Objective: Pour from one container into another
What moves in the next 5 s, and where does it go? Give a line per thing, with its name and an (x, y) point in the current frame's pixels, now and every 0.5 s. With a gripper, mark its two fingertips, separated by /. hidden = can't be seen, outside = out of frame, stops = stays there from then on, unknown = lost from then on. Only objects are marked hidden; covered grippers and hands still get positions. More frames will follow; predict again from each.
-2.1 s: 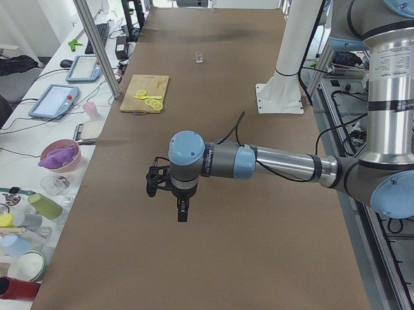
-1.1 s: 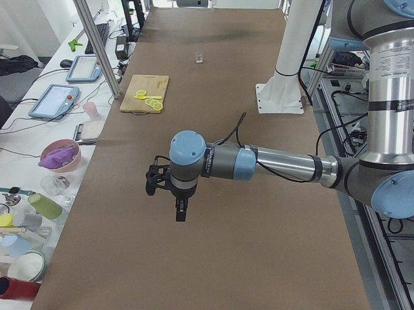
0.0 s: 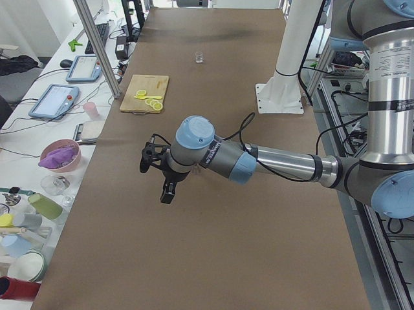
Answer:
robot's left gripper: (163, 200)/(168, 176) (160, 190)/(166, 167) (164, 179)/(168, 157) (170, 163)/(174, 143) (175, 154)/(178, 136) (178, 154)/(181, 136) (181, 152)/(184, 135) (182, 154)/(184, 137) (184, 159)/(186, 143) (186, 159)/(188, 143) (190, 161)/(193, 146)
robot's right gripper: (202, 6)/(202, 1) (202, 6)/(202, 1) (202, 6)/(202, 1) (202, 6)/(203, 1) (202, 6)/(203, 1) (202, 6)/(203, 1) (202, 6)/(202, 1) (202, 6)/(202, 1) (201, 6)/(201, 1) (201, 9)/(200, 4) (201, 18)/(198, 13)

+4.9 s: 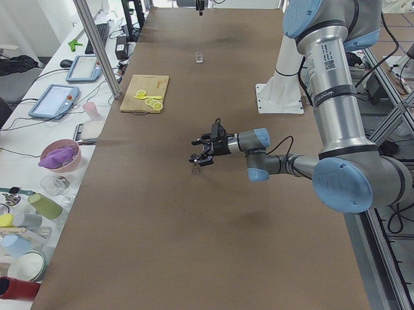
robot's left gripper: (189, 160)/(192, 145) (192, 166)/(195, 151) (194, 165)/(196, 150) (193, 163)/(195, 148) (192, 164)/(194, 150) (192, 166)/(194, 151) (192, 167)/(194, 153) stops
robot's right gripper: (201, 16)/(198, 11) (201, 23)/(196, 19) (202, 27)/(195, 23) (202, 34)/(194, 29) (204, 46)/(195, 42) (204, 55)/(194, 51) (204, 57)/(195, 53) (203, 57)/(194, 54) stops

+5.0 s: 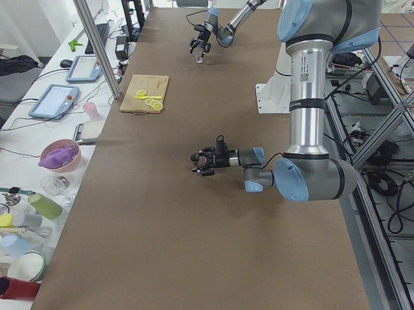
steel jigger: (195, 164) (195, 164) (195, 164) (195, 163) (194, 160) (194, 156) (192, 149) (187, 137) (183, 125) (175, 113) (168, 101)
small clear glass cup: (199, 57) (199, 57) (199, 57) (199, 57) (199, 57) (199, 57) (196, 57) (191, 56) (185, 54) (182, 50) (180, 45)
robot's left gripper: (192, 170)/(194, 156) (192, 170)/(194, 157) (192, 170)/(194, 157) (191, 166)/(192, 161) (191, 164)/(191, 161) (191, 162)/(191, 158) (190, 154)/(191, 150) (189, 140)/(190, 137) (182, 129)/(182, 126) (171, 115)/(172, 113) (161, 105)/(163, 103)
robot's right gripper: (201, 58)/(191, 54) (200, 58)/(190, 54) (201, 60)/(191, 56) (202, 59)/(193, 56) (201, 59)/(194, 56) (200, 60)/(195, 58) (199, 58)/(194, 56) (195, 57)/(189, 56) (187, 58)/(180, 56) (185, 54)/(177, 52) (183, 48)/(175, 46)

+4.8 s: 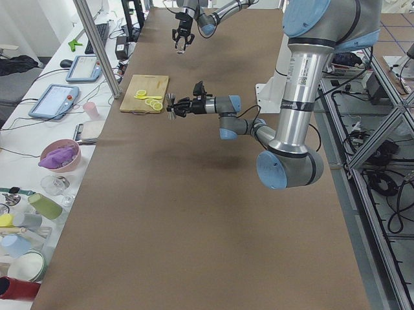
steel jigger: (171, 107) (165, 96) (160, 86) (159, 75) (161, 64) (164, 58) (167, 55) (170, 52) stops
small clear glass cup: (180, 47) (180, 42) (180, 37) (181, 33) (182, 29) (182, 26) (181, 23) (180, 21) (180, 21) (179, 22) (177, 23)
robot's left gripper: (166, 109)/(168, 107) (157, 100)/(159, 98) (155, 88)/(156, 87) (155, 75)/(156, 74) (157, 65)/(158, 65) (164, 57)/(165, 57) stops
robot's right gripper: (183, 51)/(176, 49) (183, 44)/(175, 42) (182, 41)/(175, 39) (183, 41)/(176, 39) (186, 36)/(179, 34) (187, 34)/(180, 31) (185, 32)/(179, 29) (181, 26)/(175, 23) stops

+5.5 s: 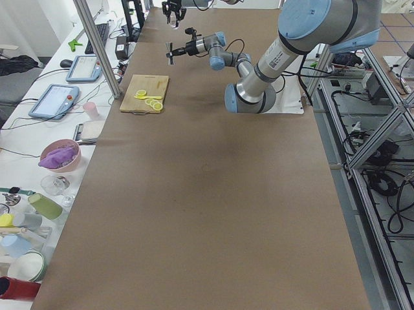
small clear glass cup: (175, 23) (173, 25) (171, 26) (170, 27) (171, 28) stops
robot's right gripper: (176, 28)/(169, 25) (172, 30)/(165, 27) (172, 33)/(164, 30) (173, 35)/(166, 32) stops

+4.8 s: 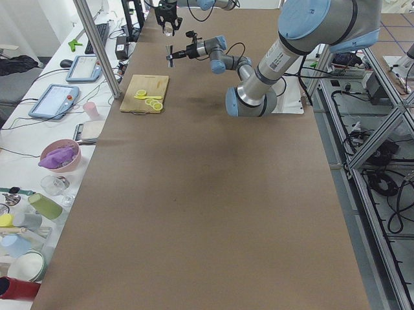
steel jigger: (170, 56) (170, 57) (170, 57) (170, 57) (170, 57) (170, 58) (170, 59) (170, 61) (170, 63) (168, 66) (167, 68)
small clear glass cup: (168, 30) (168, 30) (168, 29) (169, 27) (170, 26) (174, 23) (178, 22) (183, 23) (187, 24) stops
robot's left gripper: (167, 59)/(168, 59) (167, 59)/(168, 59) (167, 59)/(168, 59) (167, 60)/(168, 60) (167, 59)/(168, 60) (167, 60)/(168, 60) (167, 62)/(168, 62) (167, 64)/(168, 64) (167, 65)/(168, 65) (166, 68)/(167, 67) (164, 71)/(165, 71)
robot's right gripper: (173, 36)/(165, 34) (172, 37)/(164, 34) (173, 37)/(164, 35) (173, 35)/(165, 33) (173, 31)/(165, 28) (175, 27)/(167, 24) (180, 28)/(173, 25) (185, 29)/(179, 26) (187, 29)/(182, 26) stops

